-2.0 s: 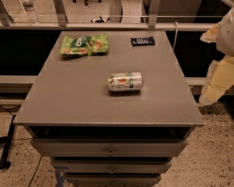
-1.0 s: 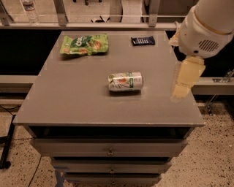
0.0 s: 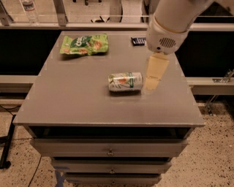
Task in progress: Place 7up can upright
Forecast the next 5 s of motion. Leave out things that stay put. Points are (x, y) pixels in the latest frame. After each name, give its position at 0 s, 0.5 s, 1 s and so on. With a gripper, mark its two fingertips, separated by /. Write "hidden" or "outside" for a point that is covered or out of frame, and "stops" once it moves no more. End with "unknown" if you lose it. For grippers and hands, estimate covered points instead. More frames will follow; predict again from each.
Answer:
silver and green 7up can: (125, 82) (125, 82) (125, 82) (126, 81) (127, 79) (125, 78) (125, 77) (124, 68) (122, 61) (119, 60) (117, 59)
robot gripper with yellow fingers: (147, 92)/(146, 45) (136, 91)/(136, 50) (124, 89)/(127, 56) (122, 91)/(125, 64) (121, 90)/(125, 70) (120, 89)/(124, 73) (120, 87)/(124, 72) (119, 78)/(123, 63) (117, 72)/(120, 56) (112, 70)/(115, 54) (110, 68)/(113, 54)

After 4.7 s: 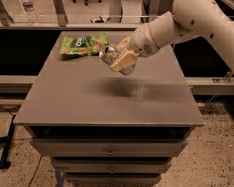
silver and green 7up can: (118, 59) (116, 58) (116, 59) (115, 61) (115, 62) (115, 63) (115, 64) (116, 64) (116, 62) (118, 64) (120, 64)
robot gripper with yellow fingers: (111, 69)/(114, 54) (110, 67)/(112, 53) (109, 67)/(111, 54) (108, 68)/(111, 54) (108, 69)/(111, 56) (109, 70)/(111, 57) (109, 70)/(111, 57) (109, 70)/(112, 57) (109, 68)/(112, 56) (110, 73)/(113, 53) (112, 77)/(116, 50)

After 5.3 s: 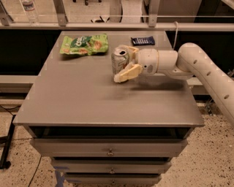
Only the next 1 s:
robot gripper with yellow fingers: (115, 79)/(118, 48) (117, 79)/(121, 47) (124, 80)/(127, 46)

